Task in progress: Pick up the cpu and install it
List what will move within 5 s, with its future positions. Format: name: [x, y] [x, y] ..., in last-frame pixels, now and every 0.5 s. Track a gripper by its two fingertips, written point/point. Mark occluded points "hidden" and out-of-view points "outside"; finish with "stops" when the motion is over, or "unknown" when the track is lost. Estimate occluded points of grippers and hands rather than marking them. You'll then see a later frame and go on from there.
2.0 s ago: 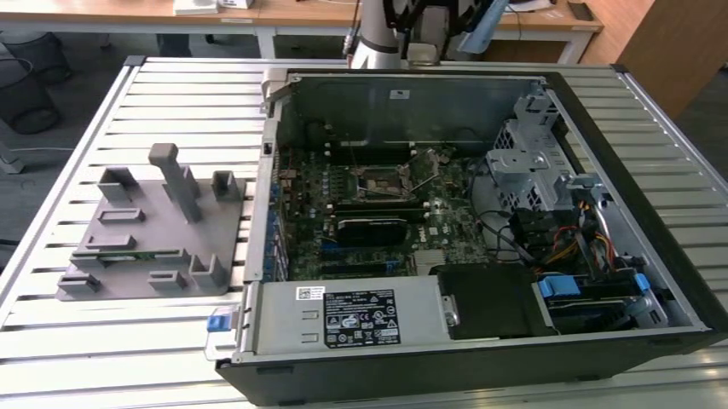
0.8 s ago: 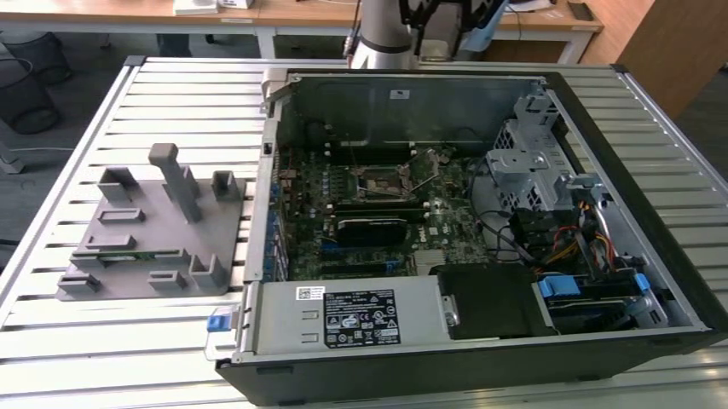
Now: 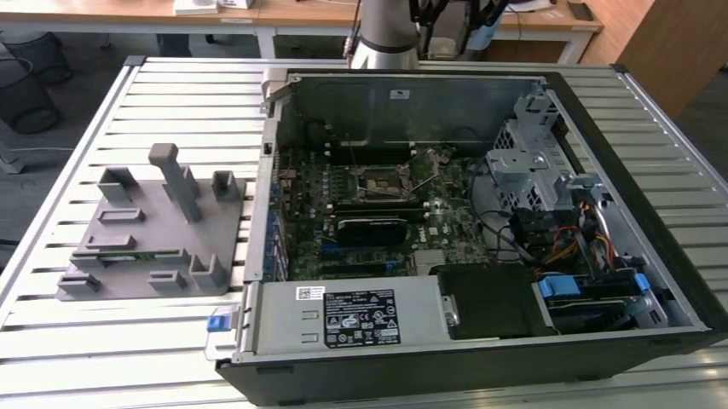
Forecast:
square silver CPU: [442, 47] [444, 47] [445, 47] [445, 48] [448, 55] [450, 66] [448, 76] [442, 84] [436, 89] [430, 94] [425, 97]
gripper: [455, 57]/[425, 56] [457, 56]/[426, 55] [457, 57]/[426, 55] [458, 59]/[427, 57] [461, 67]/[429, 66] [464, 78]/[431, 76] [463, 88]/[429, 86] [454, 95]/[420, 93] [449, 101]/[415, 99] [443, 106]/[409, 104] [438, 109]/[403, 107]

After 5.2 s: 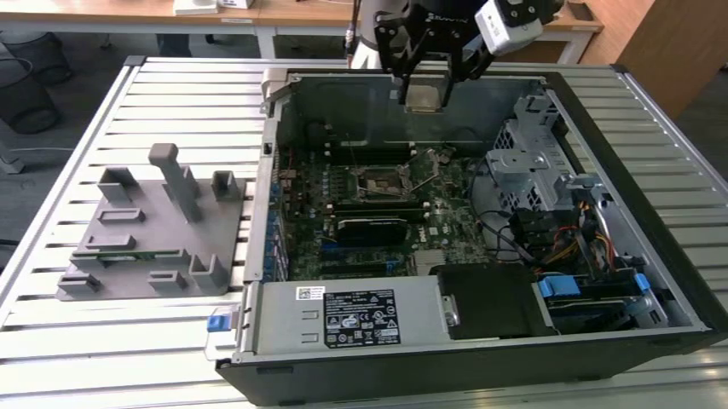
square silver CPU: [423, 99] [423, 100] [424, 102] [424, 103] [424, 104] [424, 106] [424, 108] [424, 110] stops
gripper: [437, 109]/[402, 107] [438, 111]/[403, 107] [439, 113]/[404, 107] [440, 117]/[406, 108] [440, 120]/[407, 108] [440, 122]/[409, 108] [440, 124]/[410, 109] [440, 127]/[412, 110] [439, 130]/[413, 112] stops

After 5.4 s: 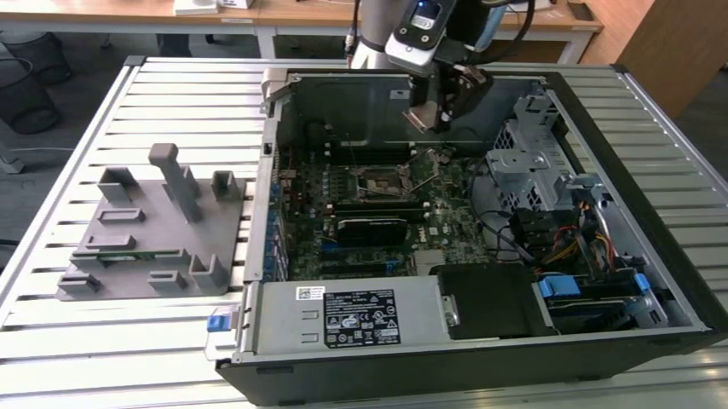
square silver CPU: [424, 116] [423, 118] [420, 119] [415, 120] [413, 122] [411, 124] [410, 126] [408, 128] [406, 129] [403, 132] [399, 135]
gripper: [437, 136]/[418, 115] [436, 138]/[420, 116] [434, 141]/[420, 118] [426, 141]/[412, 118] [424, 143]/[412, 120] [422, 146]/[413, 123] [420, 148]/[414, 125] [415, 149]/[409, 125] [411, 150]/[407, 126] [408, 152]/[404, 129] [406, 156]/[400, 134]

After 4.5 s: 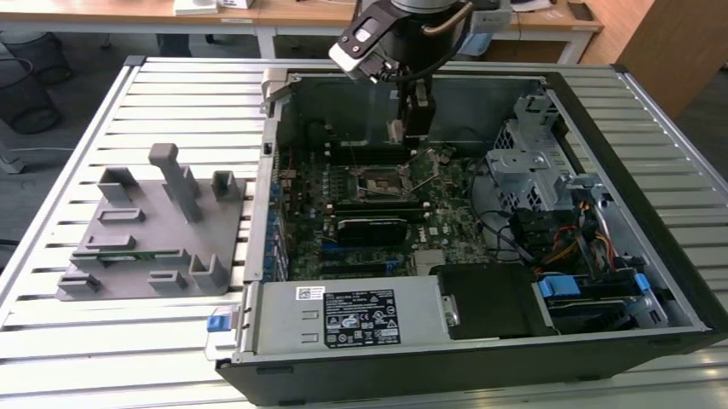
square silver CPU: [403, 132] [399, 135] [396, 137] [394, 139] [391, 142] [391, 145] [390, 148] [389, 151] [388, 155] [386, 160] [385, 164]
gripper: [408, 152]/[404, 129] [406, 156]/[400, 134] [401, 157]/[396, 134] [399, 159]/[394, 137] [397, 162]/[392, 140] [396, 165]/[391, 144] [396, 167]/[391, 146] [394, 171]/[389, 150] [392, 175]/[388, 154] [389, 180]/[386, 158] [388, 183]/[384, 162]

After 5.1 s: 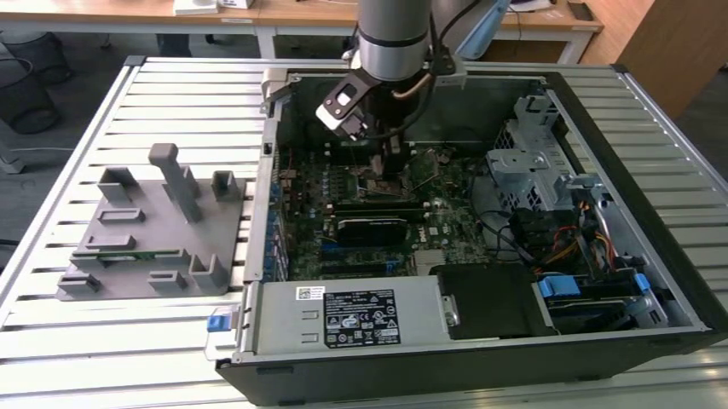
square silver CPU: [384, 165] [384, 168] [383, 171] [383, 175] [382, 178] stops
gripper: [387, 184]/[384, 162] [386, 187]/[383, 166] [385, 191]/[382, 170] [384, 194]/[381, 173] [383, 196]/[380, 175] stops

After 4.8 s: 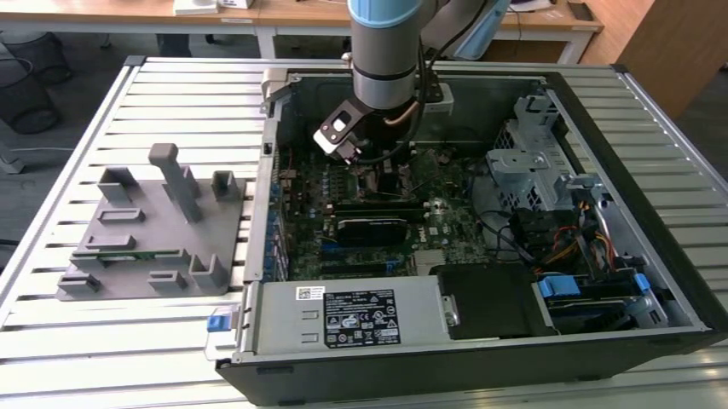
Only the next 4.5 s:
gripper: [382, 200]/[379, 176] [382, 201]/[378, 175] [382, 198]/[379, 172] [382, 191]/[380, 175] [381, 184]/[380, 177] [381, 179]/[381, 178] [380, 176]/[380, 175] [380, 173]/[380, 173] [380, 169]/[380, 169] [380, 164]/[380, 163]

